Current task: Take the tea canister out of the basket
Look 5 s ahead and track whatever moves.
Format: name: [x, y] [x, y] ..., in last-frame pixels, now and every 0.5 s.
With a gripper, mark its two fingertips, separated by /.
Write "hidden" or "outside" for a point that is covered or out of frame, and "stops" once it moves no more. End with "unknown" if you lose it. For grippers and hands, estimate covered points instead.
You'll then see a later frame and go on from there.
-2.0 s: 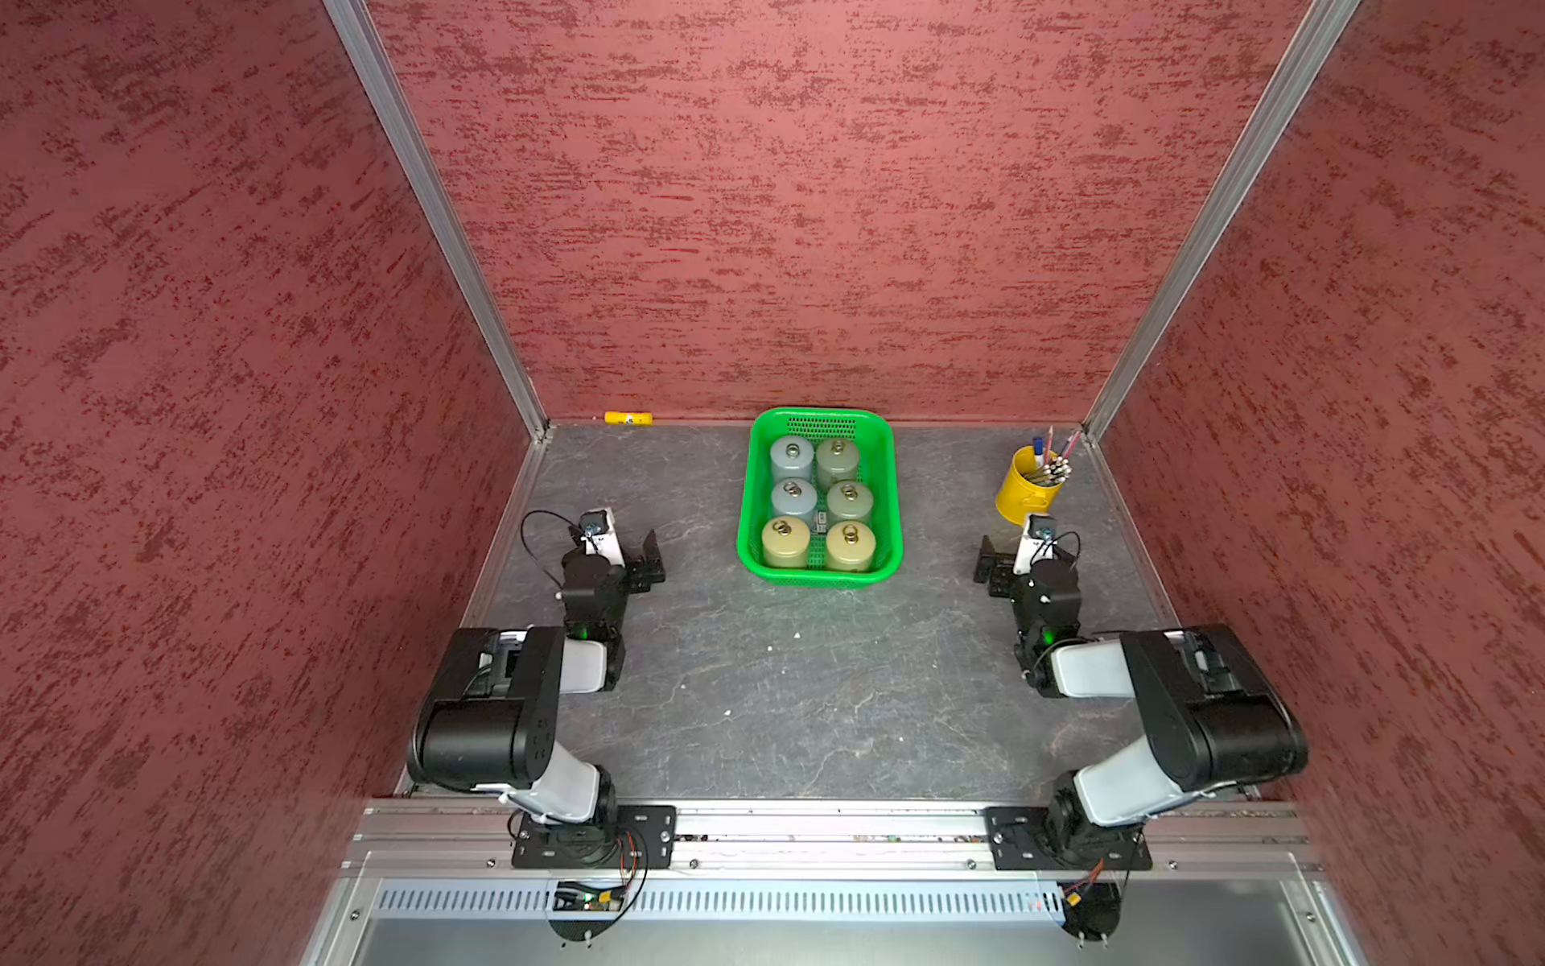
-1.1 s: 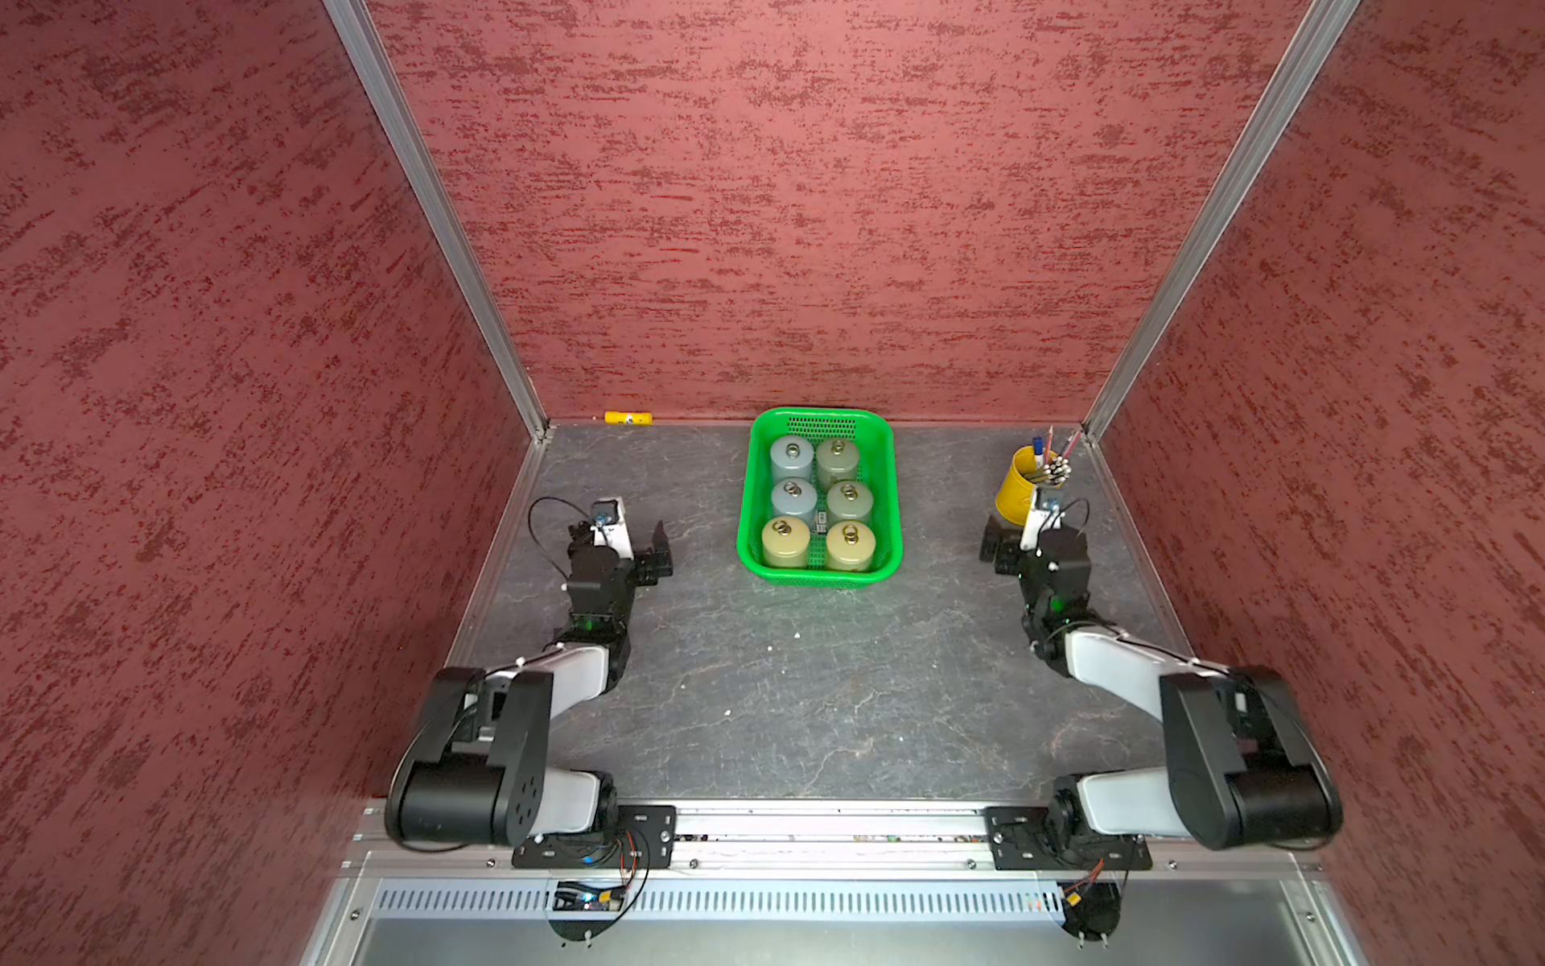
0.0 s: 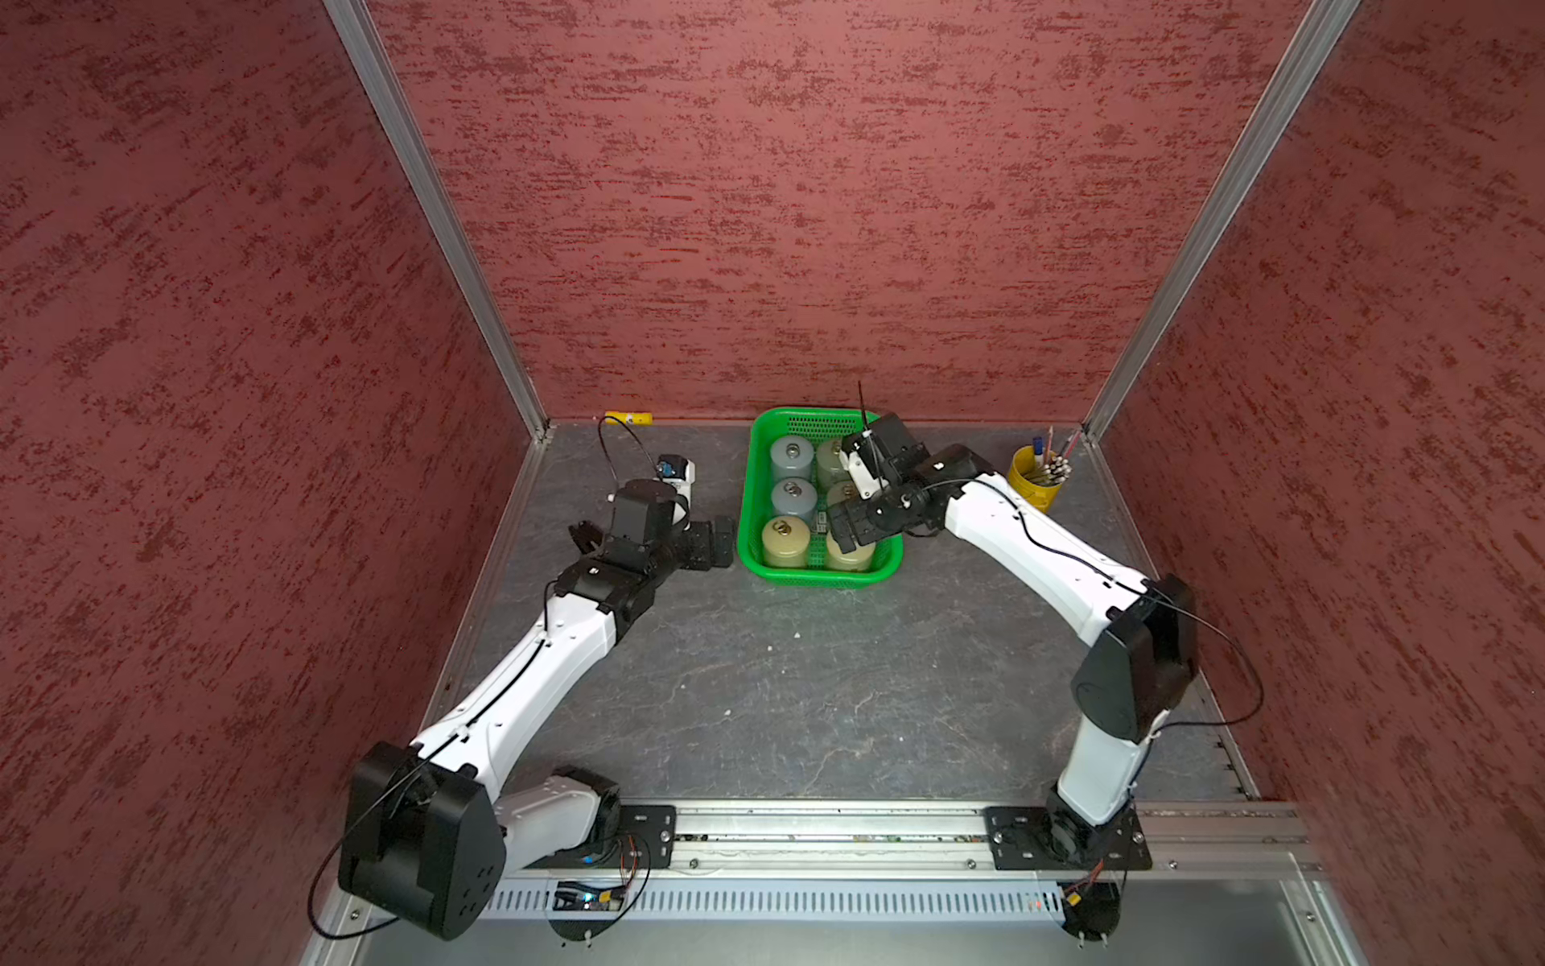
beige tea canister: [850, 546] [850, 546] [850, 546] [850, 546] [850, 546] [850, 546] [850, 546] [888, 520] [948, 579] [943, 609] [940, 614]
robot's left gripper: [675, 520]/[733, 525] [677, 523]/[735, 526] [679, 524]/[737, 527] [679, 524]/[736, 527] [679, 524]/[736, 527] [678, 526]/[736, 529] [679, 526]/[737, 528] [699, 516]/[756, 522] [719, 519]/[775, 530] stops
robot's right gripper: [837, 533]/[889, 512] [830, 546]/[882, 528] [827, 548]/[879, 530] [830, 552]/[875, 535] [830, 551]/[878, 534] [830, 554]/[873, 538] [831, 547]/[874, 531] [872, 516]/[922, 498] [930, 586]/[981, 570] [921, 613]/[970, 601] [914, 614]/[963, 604]

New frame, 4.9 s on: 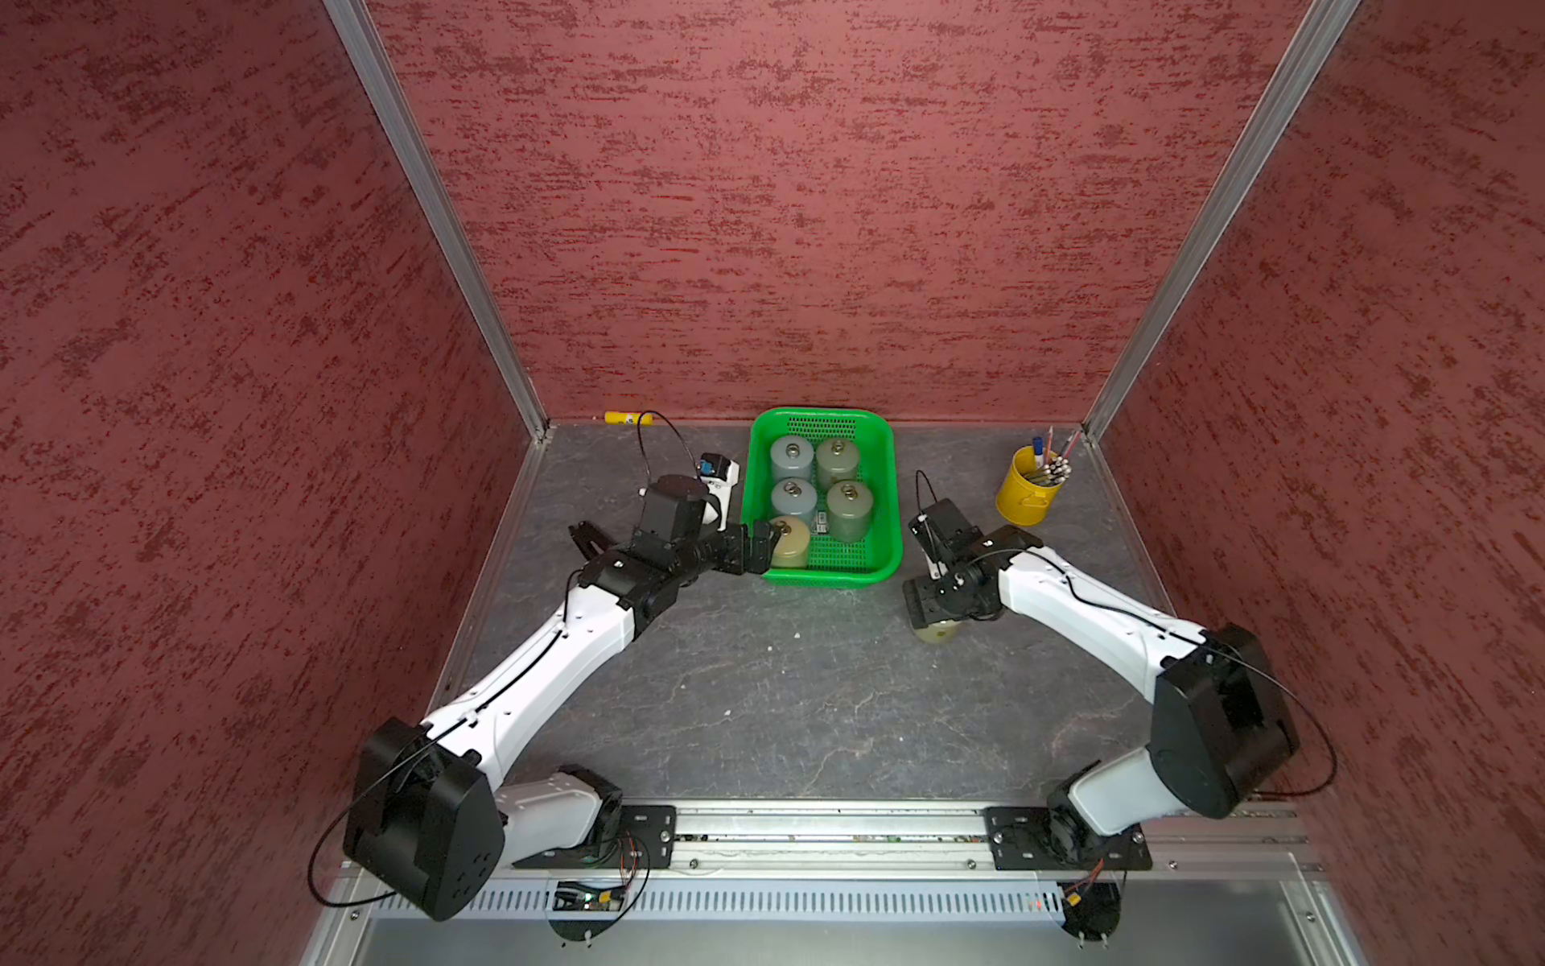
robot's left gripper: [724, 522]/[779, 532] [725, 524]/[779, 533] [724, 528]/[779, 537] [724, 527]/[779, 537] [694, 530]/[749, 530] stops
robot's right gripper: [914, 612]/[963, 602] [915, 621]/[964, 611] [913, 622]/[967, 611] [912, 621]/[970, 610] [906, 555]/[967, 545] [799, 521]/[853, 503] [767, 532]/[818, 513] [767, 542]/[817, 522] stops

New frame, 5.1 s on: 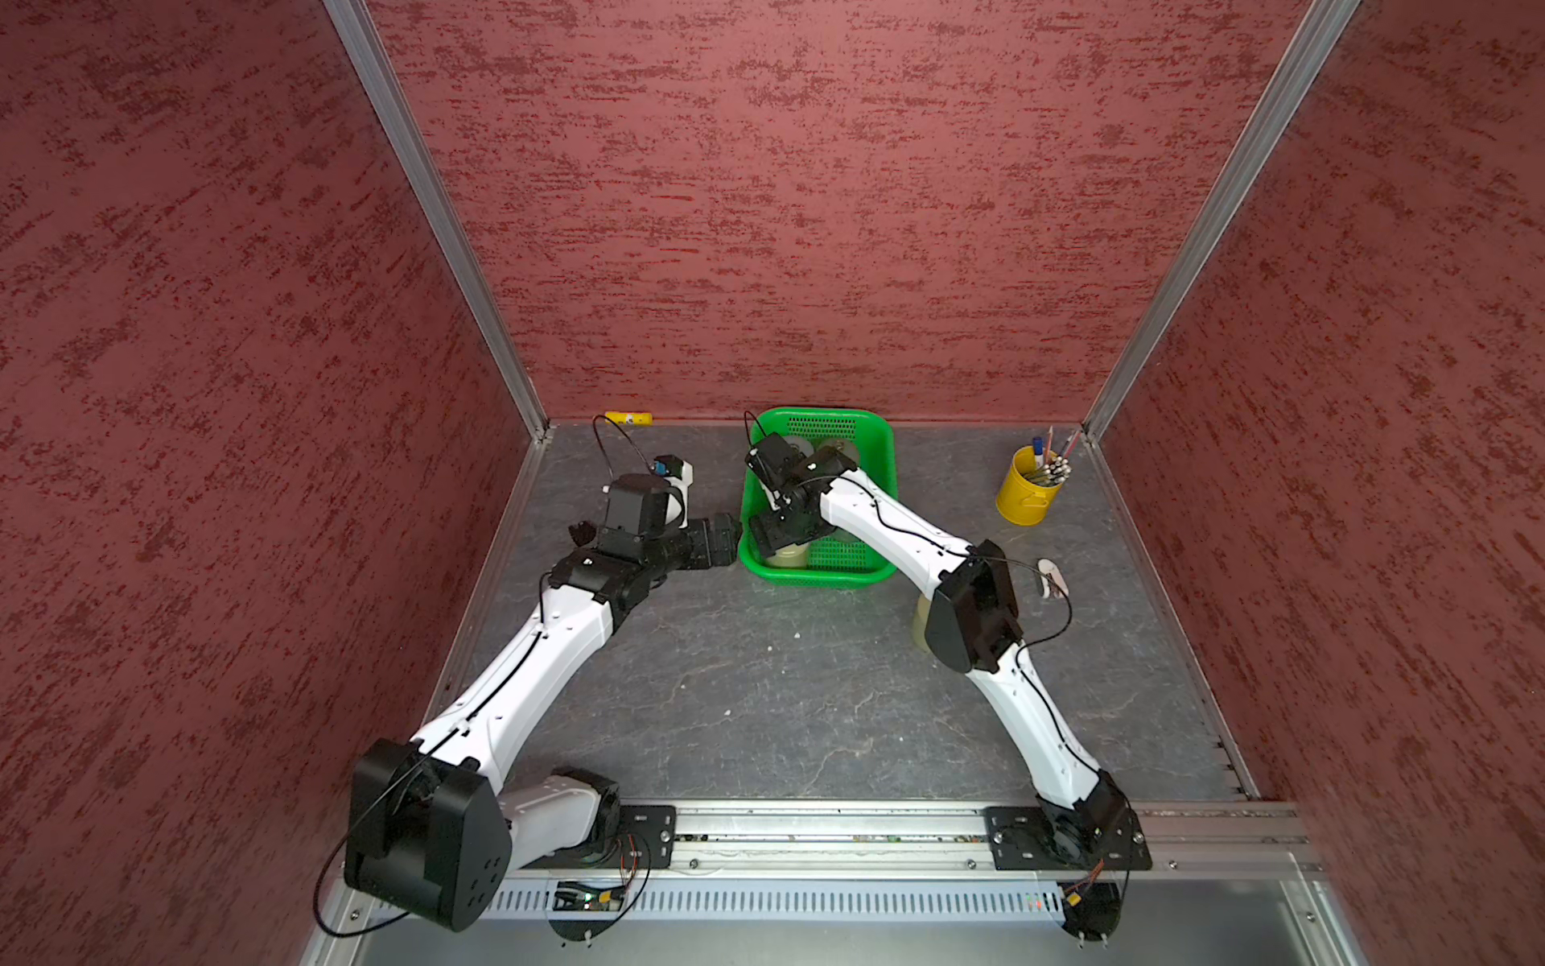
beige tea canister: [785, 541] [794, 541] [809, 534] [837, 554] [862, 633] stops
robot's right gripper: [766, 545]/[808, 529] [777, 548]/[819, 532] [790, 527]/[834, 510] [819, 554]/[865, 530] [844, 636]/[887, 610] [842, 632]/[887, 609] [839, 637]/[883, 614] [841, 633]/[885, 612] [834, 629]/[887, 605] [835, 563]/[890, 537] [828, 515]/[878, 490]

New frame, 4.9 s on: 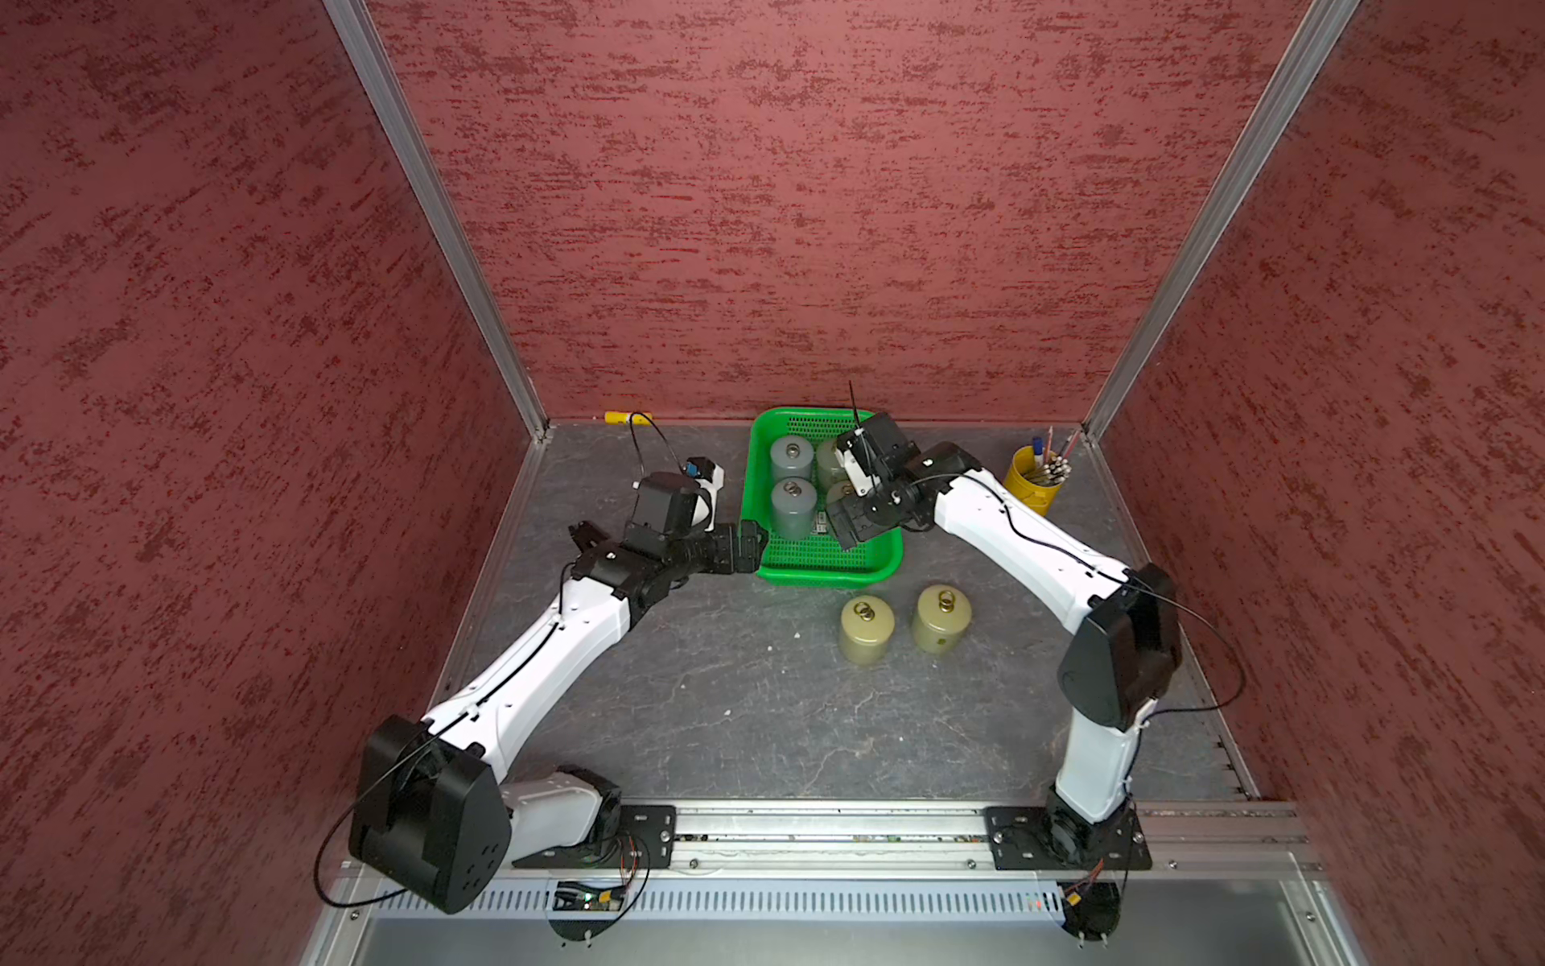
grey-green tea canister: [850, 510] [850, 510] [850, 510] [850, 510] [850, 510] [850, 510] [850, 511] [853, 509] [852, 483] [829, 523] [811, 577]
robot's right gripper: [837, 529]/[889, 504] [821, 502]/[867, 476] [824, 499]/[868, 474] [829, 504]/[868, 482] [831, 509]/[870, 488] [832, 508]/[869, 489] [832, 508]/[869, 489] [838, 507]/[876, 489] [839, 469]/[883, 447] [815, 526]/[852, 492] [794, 589]/[826, 550]

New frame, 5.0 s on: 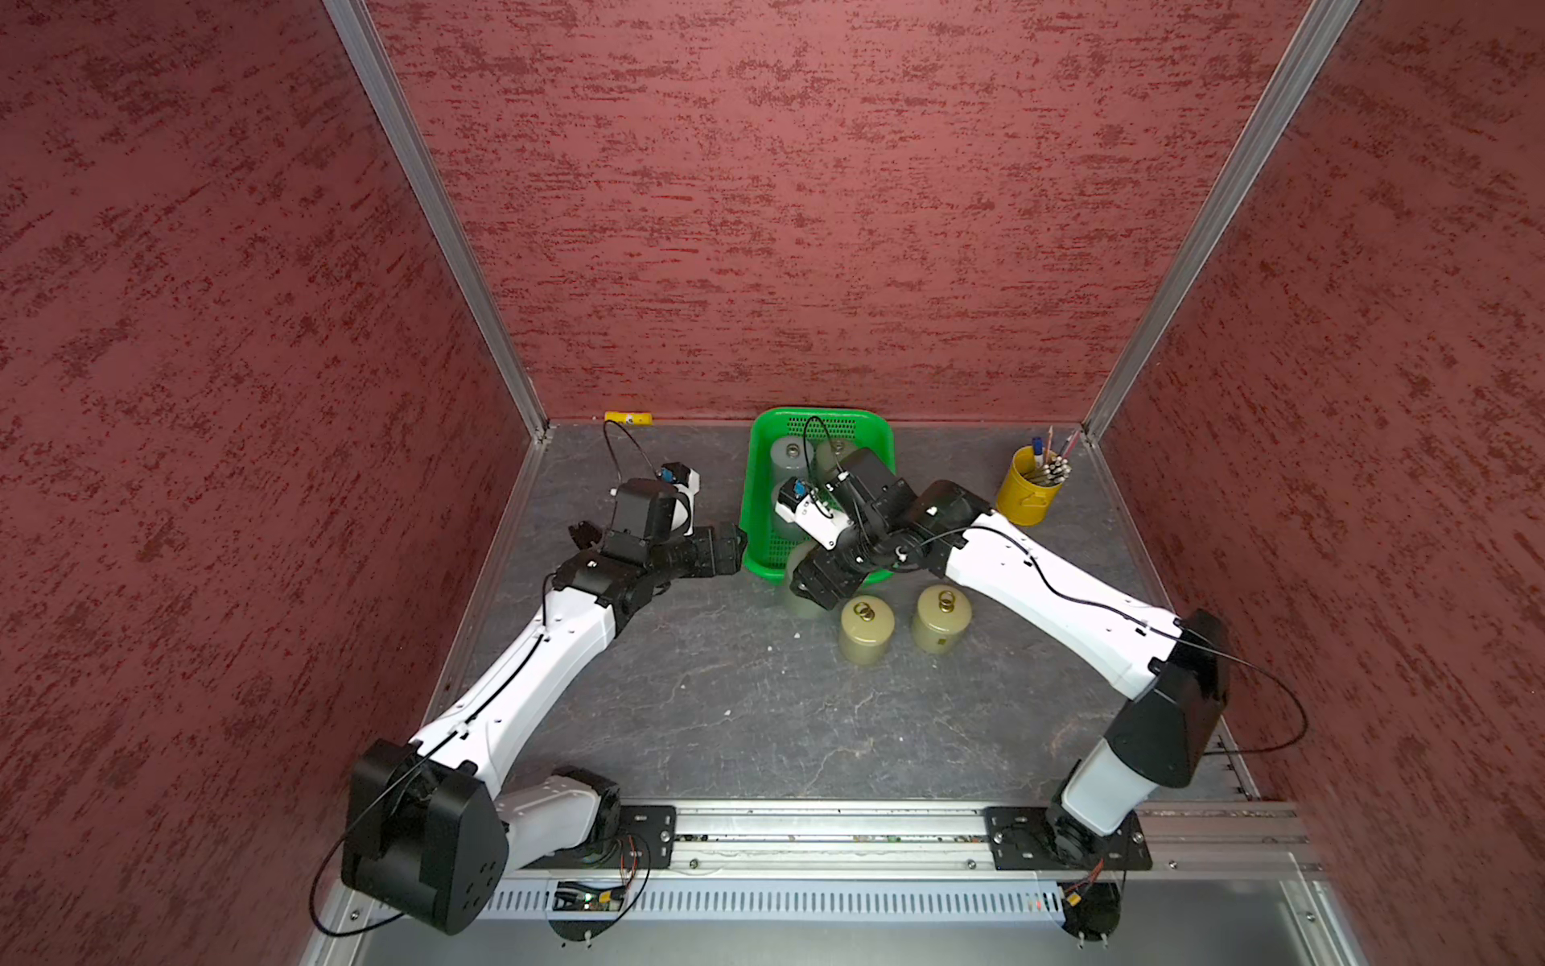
grey-green tea canister: [811, 577] [792, 606] [785, 621] stops
robot's right gripper: [794, 589]/[826, 550] [772, 615]/[805, 575] [762, 631]/[795, 592] [761, 632]/[794, 595] [761, 634]/[795, 597] [761, 636]/[795, 599] [756, 636]/[796, 593] [749, 618]/[792, 574] [772, 519]/[820, 486] [771, 503]/[819, 478] [777, 495]/[823, 472]

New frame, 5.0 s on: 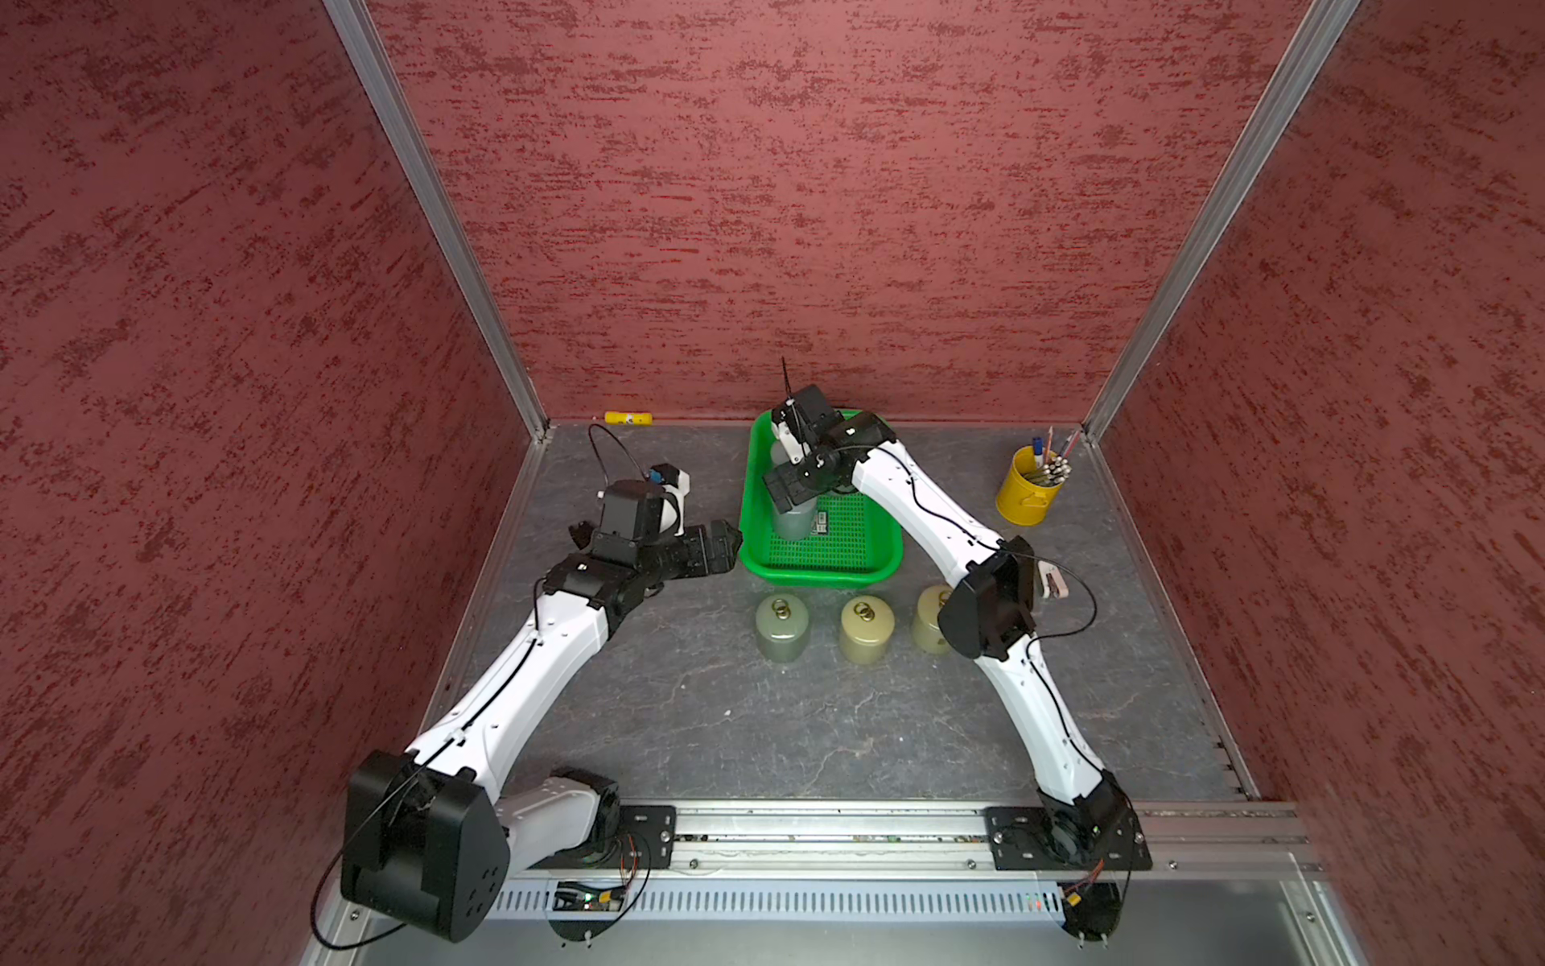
blue-grey tea canister: [794, 507] [794, 507] [794, 507] [794, 507] [804, 524] [830, 506] [887, 554] [943, 641] [956, 674] [956, 686] [954, 688]
robot's right gripper: [777, 495]/[823, 472] [771, 504]/[816, 480] [776, 506]/[819, 485] [776, 505]/[813, 487] [790, 521]/[828, 503] [811, 500]/[853, 480] [862, 547]/[909, 520] [922, 642]/[974, 620] [940, 684]/[994, 671] stops

